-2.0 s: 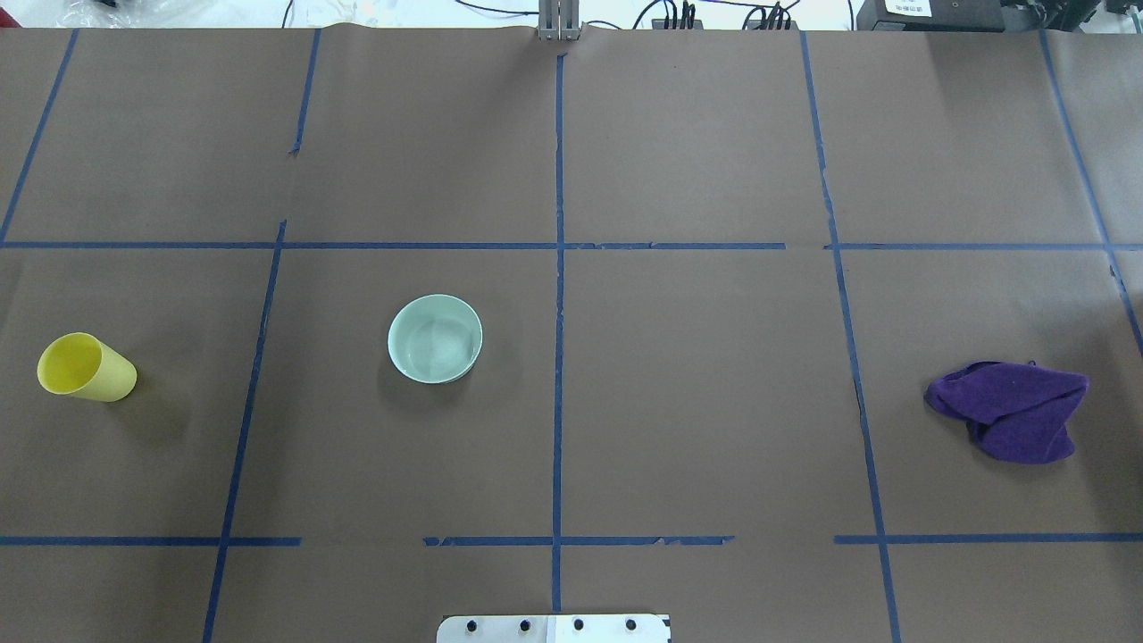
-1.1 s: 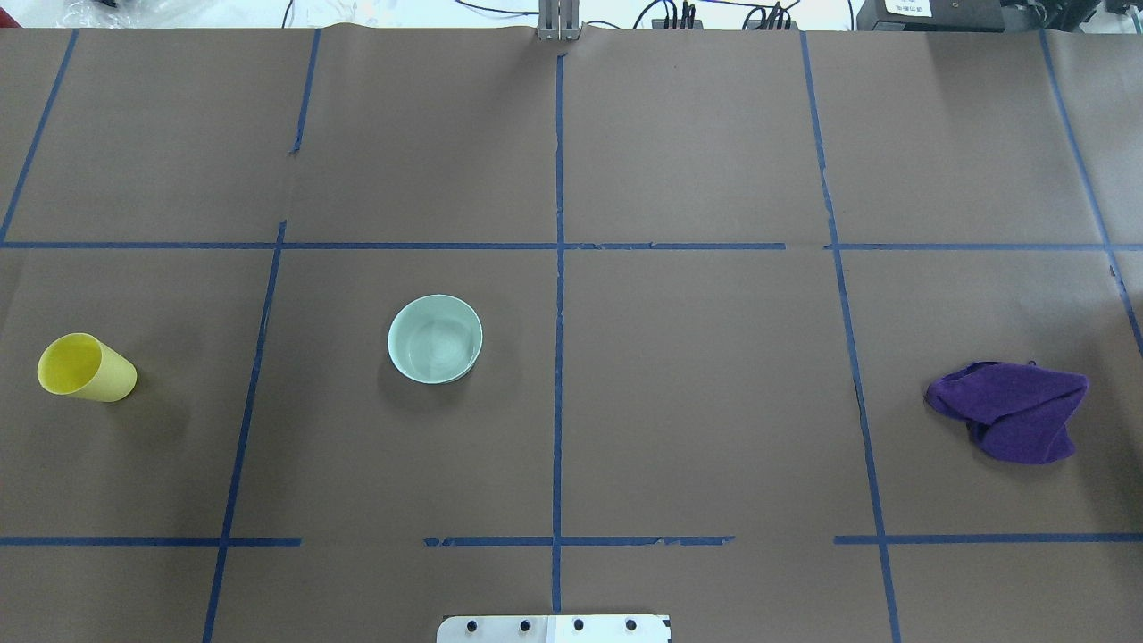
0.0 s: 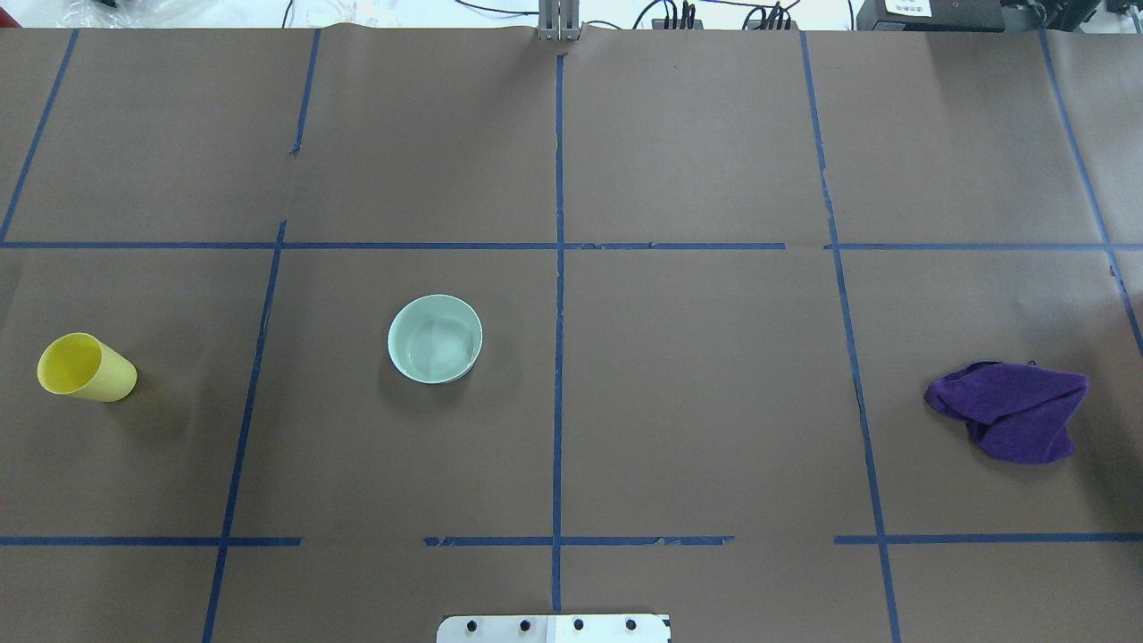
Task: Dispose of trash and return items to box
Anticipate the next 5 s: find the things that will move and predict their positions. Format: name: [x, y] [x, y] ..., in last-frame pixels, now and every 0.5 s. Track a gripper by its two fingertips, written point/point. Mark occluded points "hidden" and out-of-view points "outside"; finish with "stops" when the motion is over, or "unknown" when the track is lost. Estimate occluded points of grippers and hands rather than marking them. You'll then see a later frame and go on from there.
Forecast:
left gripper: outside [51, 311]/[27, 320] [65, 348]/[43, 357] [55, 349]/[34, 359] [54, 350]/[34, 359] outside outside outside outside outside outside

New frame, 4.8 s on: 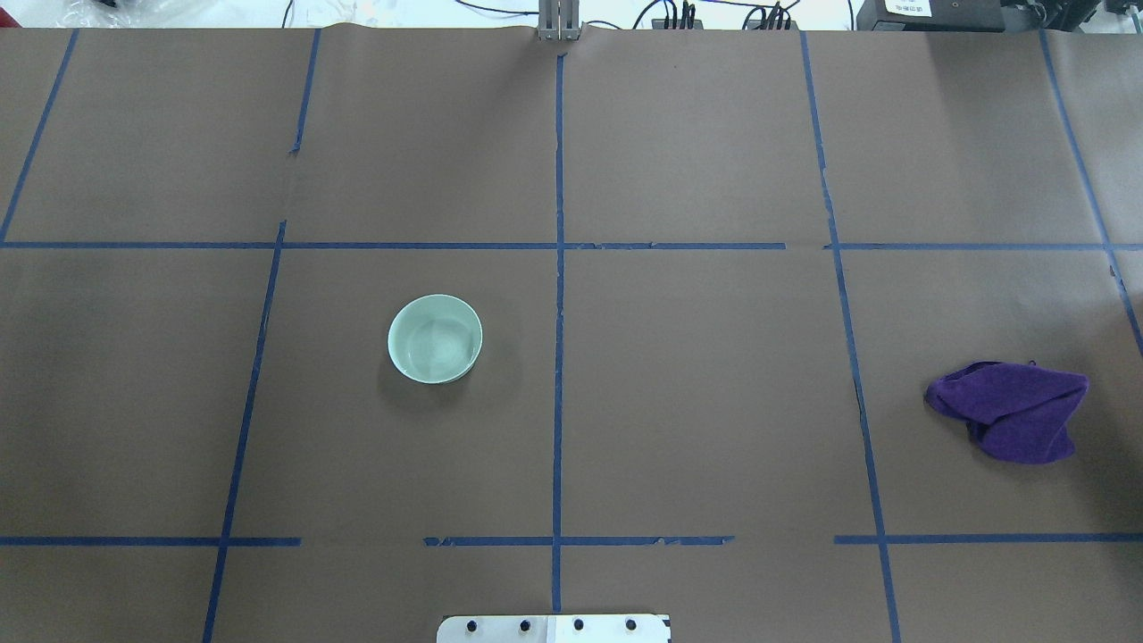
purple cloth: [1011, 409] [1011, 409] [1011, 409] [1019, 402] [1045, 379] [1072, 355] hidden hidden hidden hidden hidden

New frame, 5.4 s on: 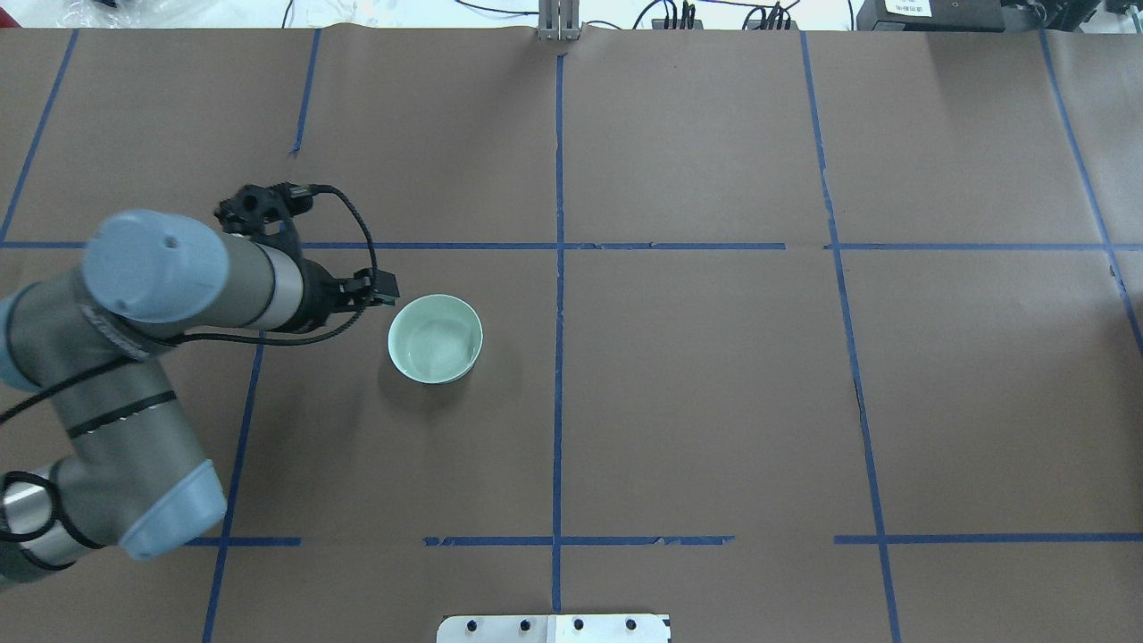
pale green bowl: [434, 339] [415, 317] [397, 294] [379, 271] hidden hidden hidden hidden hidden hidden hidden
left gripper: [398, 288]/[382, 298] [381, 279]/[366, 290] [365, 270]/[350, 282] [348, 261]/[334, 273] outside outside outside outside outside outside outside

